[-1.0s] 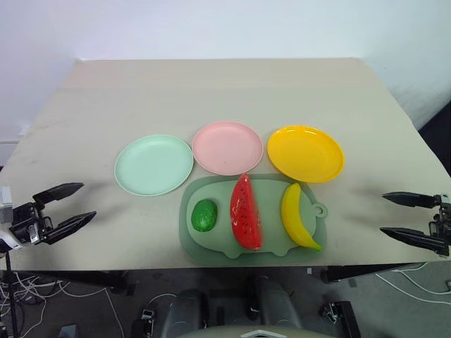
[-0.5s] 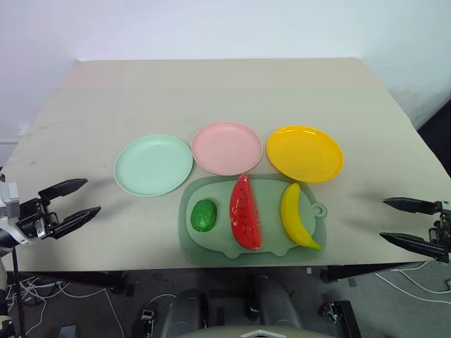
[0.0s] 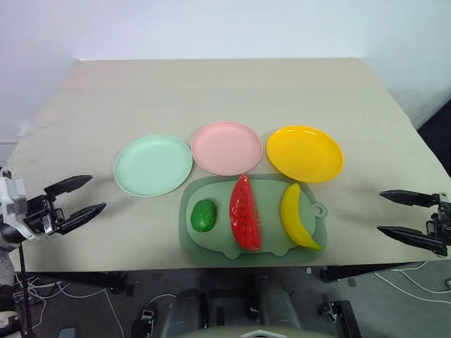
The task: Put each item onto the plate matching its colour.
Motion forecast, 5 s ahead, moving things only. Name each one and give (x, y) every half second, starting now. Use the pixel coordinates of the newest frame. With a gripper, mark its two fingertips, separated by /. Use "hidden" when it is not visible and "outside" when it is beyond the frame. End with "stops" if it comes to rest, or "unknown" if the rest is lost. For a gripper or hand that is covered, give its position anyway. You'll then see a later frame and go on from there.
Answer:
yellow banana: (295, 218) (295, 218) (295, 218) (295, 218) (290, 209) (299, 161) (305, 153) (308, 156) stops
red watermelon slice: (245, 213) (245, 213) (245, 213) (245, 213) (245, 213) (245, 213) (245, 213) (245, 213) (249, 218) (250, 226) (255, 206)
left gripper: (93, 177)/(106, 204) (107, 189)/(120, 215) (124, 195)/(137, 223) (133, 192)/(146, 220) (135, 192)/(148, 219) (136, 190)/(150, 217) (134, 194)/(148, 221) (134, 192)/(148, 220) (135, 187)/(150, 215) stops
right gripper: (379, 194)/(377, 227) (350, 197)/(341, 223) (316, 197)/(298, 214) (302, 206)/(278, 218) (299, 208)/(280, 221) (306, 165)/(287, 174) (311, 148)/(288, 159) (283, 156)/(264, 167) (256, 192)/(235, 208) (247, 205)/(229, 225) (256, 185)/(237, 204)

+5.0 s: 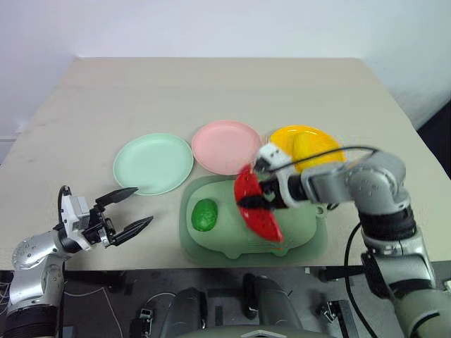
red watermelon slice: (255, 206) (250, 181) (246, 156) (242, 137) stops
green lime: (204, 215) (204, 215) (204, 215) (204, 215) (204, 215) (204, 215) (208, 213) (208, 215) (210, 215) (171, 147) (155, 151)
left gripper: (138, 188)/(154, 216) (138, 185)/(154, 213) (138, 181)/(154, 210) (141, 177)/(155, 206) (161, 181)/(175, 211) (181, 186)/(195, 216) (206, 186)/(227, 208) (209, 200)/(233, 218) (206, 203)/(229, 218) (162, 134)/(191, 146) (151, 141)/(173, 150)
right gripper: (256, 185)/(237, 204) (267, 158)/(248, 177) (278, 131)/(260, 151) (300, 120)/(285, 143) (324, 145)/(315, 174) (348, 170)/(344, 205) (352, 183)/(350, 220) (347, 184)/(344, 219) (347, 182)/(342, 216) (343, 180)/(337, 212) (336, 174)/(330, 206)

